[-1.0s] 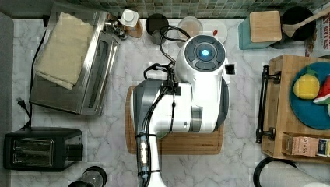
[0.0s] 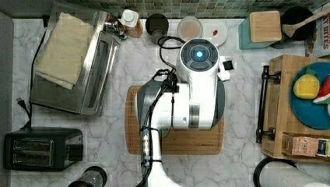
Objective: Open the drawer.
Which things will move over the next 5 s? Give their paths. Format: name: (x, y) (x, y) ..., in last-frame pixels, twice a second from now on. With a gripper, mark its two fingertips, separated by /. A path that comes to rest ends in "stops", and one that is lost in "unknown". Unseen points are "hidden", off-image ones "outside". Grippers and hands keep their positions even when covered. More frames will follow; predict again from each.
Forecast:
gripper: (202, 95)/(180, 82) (222, 89)/(197, 86) (253, 95)/(229, 89) (268, 98)/(243, 93) (267, 100)/(243, 98) (274, 103)/(250, 102) (272, 106)/(249, 104) (269, 99)/(246, 97) (268, 101)/(246, 98) stops

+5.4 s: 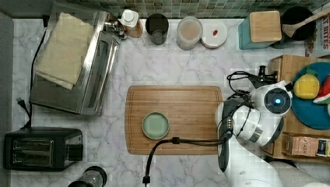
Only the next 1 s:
wooden drawer with black handle: (299, 106) (271, 104) (254, 103)
gripper: (262, 102)/(242, 95) (234, 99)/(213, 94) (213, 98)/(192, 95)

